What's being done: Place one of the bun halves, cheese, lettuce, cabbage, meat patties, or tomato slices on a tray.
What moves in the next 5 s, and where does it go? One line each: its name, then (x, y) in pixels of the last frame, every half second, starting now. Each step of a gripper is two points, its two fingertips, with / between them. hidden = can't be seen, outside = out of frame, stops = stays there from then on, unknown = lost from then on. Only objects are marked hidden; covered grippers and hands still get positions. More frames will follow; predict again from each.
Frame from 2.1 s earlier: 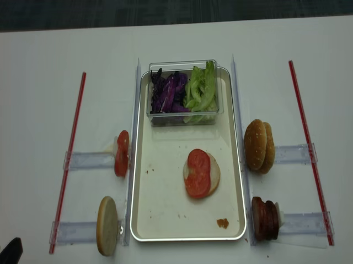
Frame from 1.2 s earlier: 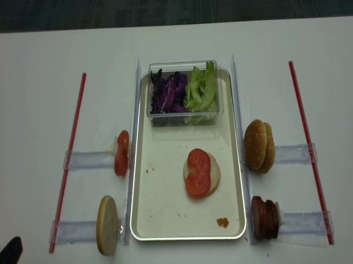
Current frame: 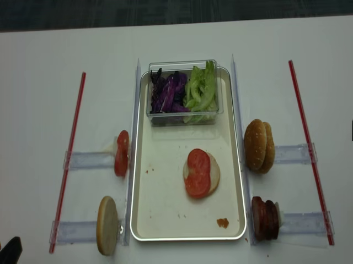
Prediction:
right gripper: outside outside (333, 170)/(351, 172) (301, 182)/(324, 184) (270, 194)/(296, 196) (253, 204)/(281, 206) (247, 211)/(276, 214) (242, 213)/(271, 215) (241, 213)/(270, 216) (239, 217)/(267, 219) (240, 219)/(267, 221)

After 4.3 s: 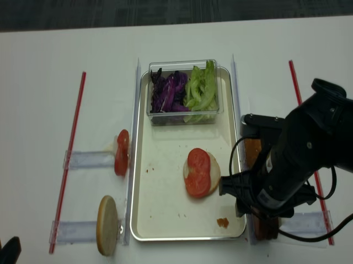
round meat slice: (258, 217) (258, 217) (258, 217) (258, 217) (258, 217) (258, 216) (256, 211) (251, 197) (234, 183) (209, 185) (190, 166)
right gripper: (239, 216)/(268, 218) (240, 218)/(267, 220) (241, 220)/(266, 222) (246, 221)/(263, 222) (254, 219)/(260, 219) (254, 217)/(261, 218) (253, 210)/(260, 212) (248, 195)/(255, 198) (230, 182)/(237, 185) (206, 184)/(211, 188) (190, 164)/(193, 170)

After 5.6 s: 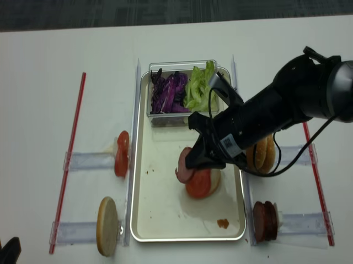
round meat slice: (186, 164) (186, 164) (193, 157) (194, 159) (195, 168) (195, 169) (195, 167) (196, 167) (197, 168) (199, 169) (200, 170)
right gripper: (186, 162)/(188, 168) (186, 162)/(189, 167) (193, 155)/(195, 160) (194, 156)/(196, 162) (195, 164)/(197, 169) (195, 166)/(197, 172) (194, 161)/(197, 165) (197, 161)/(203, 165) (200, 161)/(209, 166) (205, 157)/(217, 161) (215, 141)/(227, 144)

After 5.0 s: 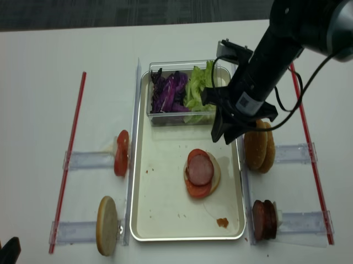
right gripper: (215, 141)/(227, 144) (238, 109)/(253, 108) (250, 100)/(266, 98) (289, 74)/(305, 72) (318, 65)/(336, 64) outside outside outside outside outside outside

